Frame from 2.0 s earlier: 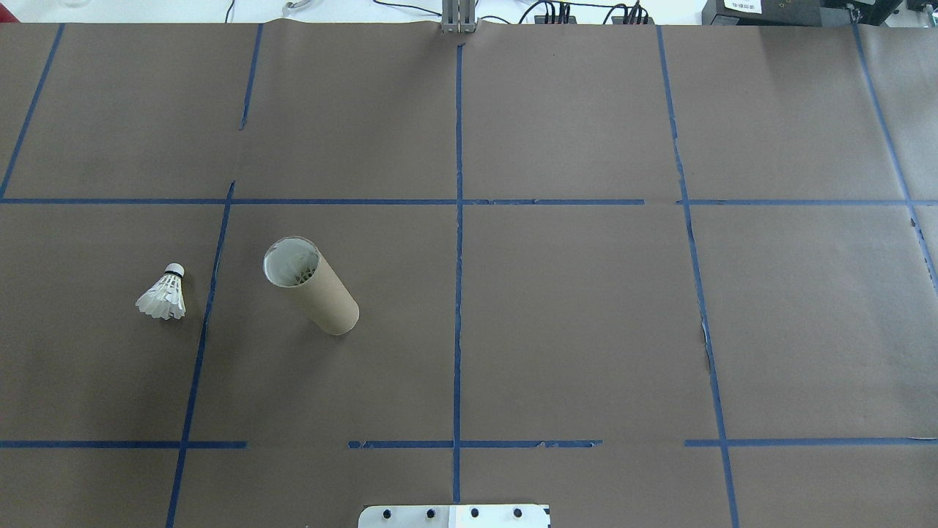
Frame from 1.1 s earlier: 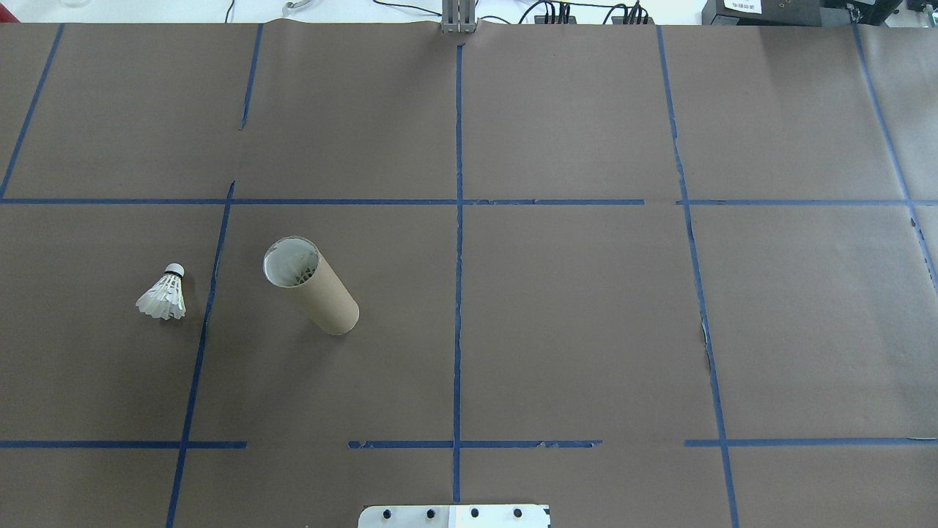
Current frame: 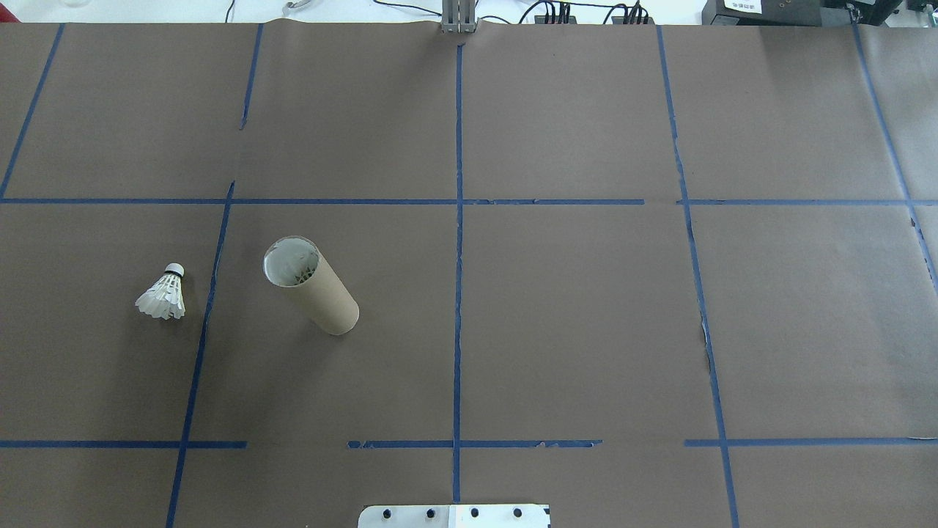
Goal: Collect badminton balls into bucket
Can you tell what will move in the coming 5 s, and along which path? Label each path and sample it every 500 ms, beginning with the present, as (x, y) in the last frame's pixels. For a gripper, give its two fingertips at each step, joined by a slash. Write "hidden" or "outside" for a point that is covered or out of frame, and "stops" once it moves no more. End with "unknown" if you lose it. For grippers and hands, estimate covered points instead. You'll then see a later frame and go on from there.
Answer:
white shuttlecock: (164, 295) (164, 295) (164, 295) (164, 295) (164, 295) (164, 295) (164, 298) (137, 273) (100, 263) (107, 256) (136, 186)
black gripper: outside (98, 221)/(62, 261) (136, 252)/(110, 303) (163, 280)/(143, 335) (167, 280)/(152, 330) (173, 279)/(164, 314) (170, 289)/(167, 295) (143, 263)/(140, 269) (101, 254)/(98, 261) (110, 245)/(107, 252) (155, 173)/(148, 179)

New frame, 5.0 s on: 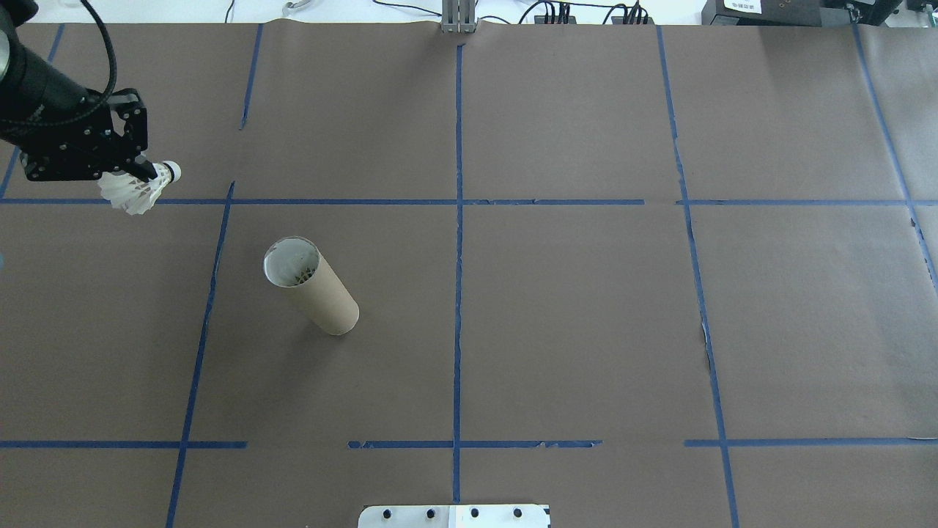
white shuttlecock: (136, 186) (172, 188) (234, 232) (256, 240) (267, 254) (276, 261) (293, 264) stops
black gripper: (155, 173)/(148, 179) (199, 172)/(190, 178) (268, 219)/(258, 223) (291, 228)/(281, 232) (298, 243)/(289, 246) (301, 241)/(271, 247) (302, 217)/(221, 232) (199, 131)/(103, 132) outside outside outside

